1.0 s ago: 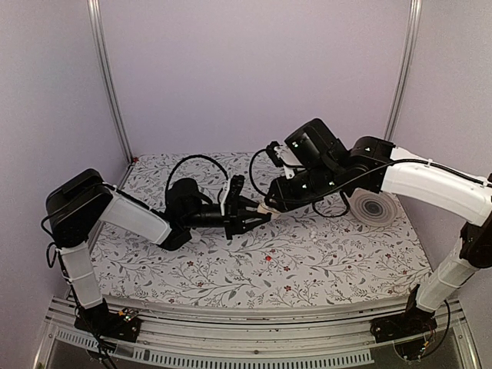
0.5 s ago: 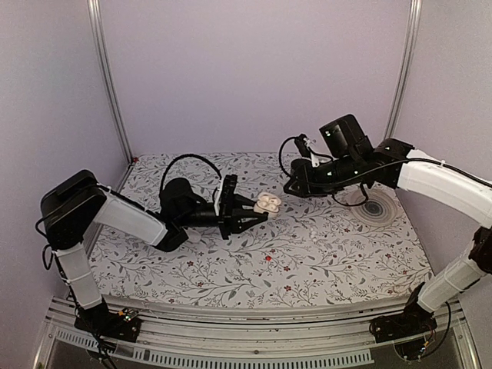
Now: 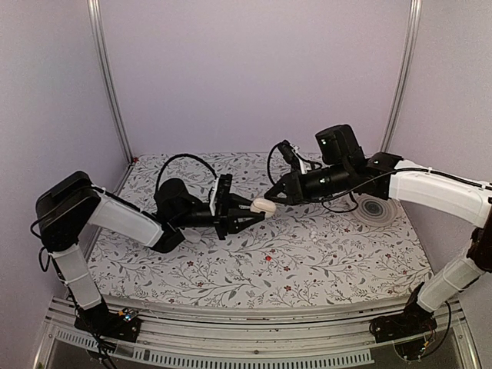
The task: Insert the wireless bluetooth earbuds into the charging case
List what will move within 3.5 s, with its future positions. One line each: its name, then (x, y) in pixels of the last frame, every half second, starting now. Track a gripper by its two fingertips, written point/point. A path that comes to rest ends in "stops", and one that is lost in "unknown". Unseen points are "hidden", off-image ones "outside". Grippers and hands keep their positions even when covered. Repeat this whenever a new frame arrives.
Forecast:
cream earbud charging case: (263, 207) (268, 202) (267, 227) (261, 233) stops
robot's left gripper: (263, 208)/(263, 216) (264, 196)/(265, 200) (264, 233)/(268, 232) (260, 238)/(267, 235) (250, 230)/(268, 224) (242, 198)/(260, 198) (178, 176)/(201, 177) (131, 185)/(156, 183)
robot's right gripper: (265, 197)/(271, 197) (286, 196)/(293, 197) (296, 208)/(304, 209) (296, 211)/(305, 212) (299, 195)/(322, 199) (324, 172)/(350, 180) (374, 187)/(400, 196) (379, 195)/(405, 199)

